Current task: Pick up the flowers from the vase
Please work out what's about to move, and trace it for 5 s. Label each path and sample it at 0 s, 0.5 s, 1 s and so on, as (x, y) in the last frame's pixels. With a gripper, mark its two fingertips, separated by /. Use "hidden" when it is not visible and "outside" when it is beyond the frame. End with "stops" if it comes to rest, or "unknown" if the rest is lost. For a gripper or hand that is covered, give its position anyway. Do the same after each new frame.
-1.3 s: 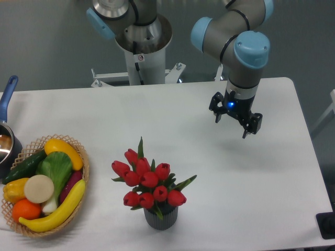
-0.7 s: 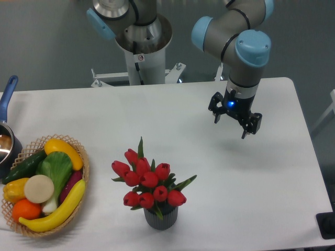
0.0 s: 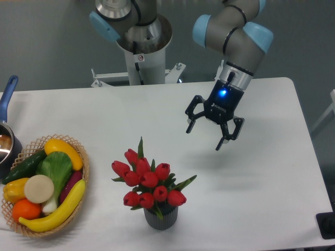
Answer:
red tulip bouquet: (151, 183) (151, 183) (151, 183) (151, 183) (151, 183) (148, 183) (154, 184) (161, 176) (167, 166) (173, 156) (178, 147)
dark gray ribbed vase: (161, 204) (161, 204) (161, 204) (161, 204) (161, 204) (158, 198) (156, 194) (154, 188) (153, 186) stops
gripper: (215, 148)/(188, 132) (203, 161)/(176, 142) (192, 177)/(167, 155) (186, 194)/(162, 169) (163, 200)/(142, 173) (147, 192)/(144, 188) (155, 192)/(153, 190) (155, 184)/(152, 182) (161, 173)/(159, 171) (162, 166)/(160, 163) (168, 162)/(165, 159)

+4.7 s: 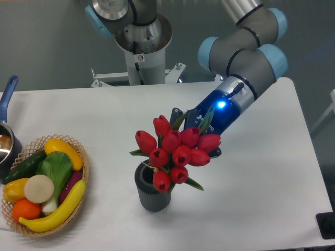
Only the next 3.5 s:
red tulip bouquet: (175, 153) (180, 143) (218, 134) (240, 146) (255, 155) (259, 154) (258, 153) (255, 153)
gripper: (166, 164)/(163, 162) (170, 160)/(167, 157) (209, 154)/(205, 150) (245, 159)/(240, 157) (254, 160)/(250, 158) (260, 151)/(257, 150) (265, 145)/(261, 144) (258, 142)/(255, 140)

